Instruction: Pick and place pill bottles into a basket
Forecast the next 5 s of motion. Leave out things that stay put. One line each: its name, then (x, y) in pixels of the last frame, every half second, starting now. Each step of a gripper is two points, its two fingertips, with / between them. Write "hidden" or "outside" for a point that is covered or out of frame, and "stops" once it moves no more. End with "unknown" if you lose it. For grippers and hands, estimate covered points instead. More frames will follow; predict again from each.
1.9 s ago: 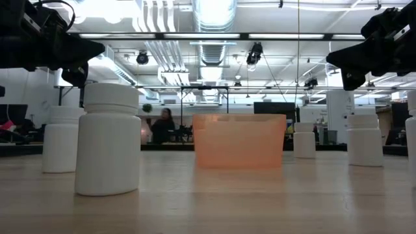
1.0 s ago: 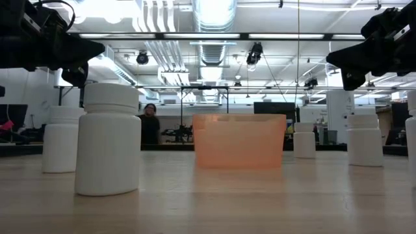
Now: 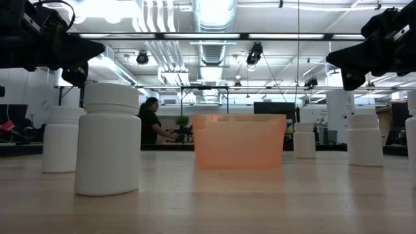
robot's right gripper: (328, 58)/(326, 59) (328, 58)/(326, 59) (327, 51)/(326, 53) (336, 6)/(334, 8) outside outside outside outside outside outside outside

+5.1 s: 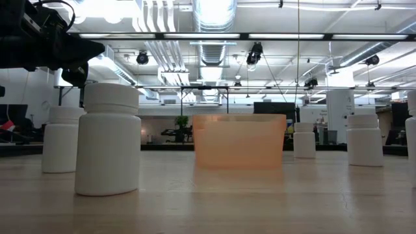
robot's right gripper: outside outside outside outside outside/(311, 2) (342, 2)/(320, 28) (358, 37)/(331, 63) (372, 61)/(341, 85) (371, 89)/(341, 107) (361, 94)/(331, 110) (371, 104)/(338, 117)

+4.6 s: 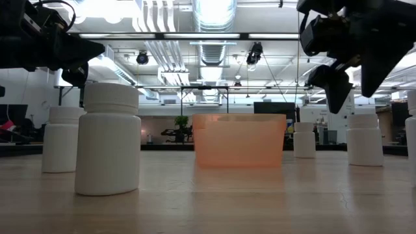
white pill bottle: (365, 140) (365, 140) (365, 140) (365, 140) (363, 140) (363, 139) (353, 114) (325, 85) (281, 71) (259, 77) (254, 99)
robot's right gripper: (365, 96)/(334, 112) (370, 103)/(336, 117) (373, 112)/(339, 124) (376, 119)/(342, 130) (372, 119)/(342, 129) (365, 122)/(350, 127) (357, 96)/(344, 104) (330, 64)/(318, 72) (271, 45)/(262, 54) (261, 58)/(253, 66) (254, 84)/(246, 91)

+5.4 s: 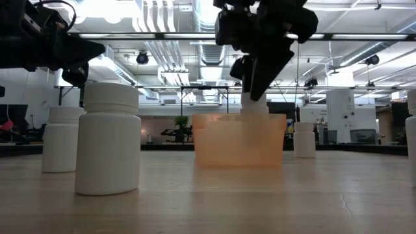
white pill bottle: (254, 120) (260, 126) (265, 133) (270, 138) stops
robot's right gripper: (254, 99)/(247, 104) (260, 109)/(253, 114) (265, 113)/(256, 118) (274, 113)/(258, 122) (276, 102)/(259, 111) (277, 60)/(265, 74) (314, 13)/(294, 39) outside/(358, 21) outside/(355, 30) outside/(379, 63) outside/(383, 91)

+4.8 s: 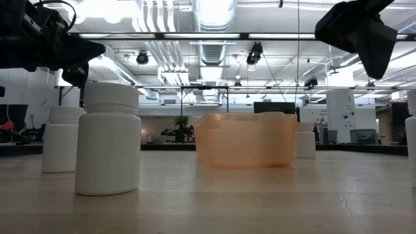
white pill bottle: (413, 140) (413, 140) (413, 140) (411, 135) (408, 127) (331, 79) (310, 55) (287, 64) (264, 73) (261, 93) (249, 98)
robot's right gripper: outside/(377, 75) outside/(388, 113) outside/(388, 115) outside/(408, 114) outside/(385, 104) (327, 46)/(315, 62) (307, 34)/(300, 46) (282, 53)/(277, 61) (264, 60)/(261, 66) (260, 76)/(257, 82) (249, 80)/(246, 86)

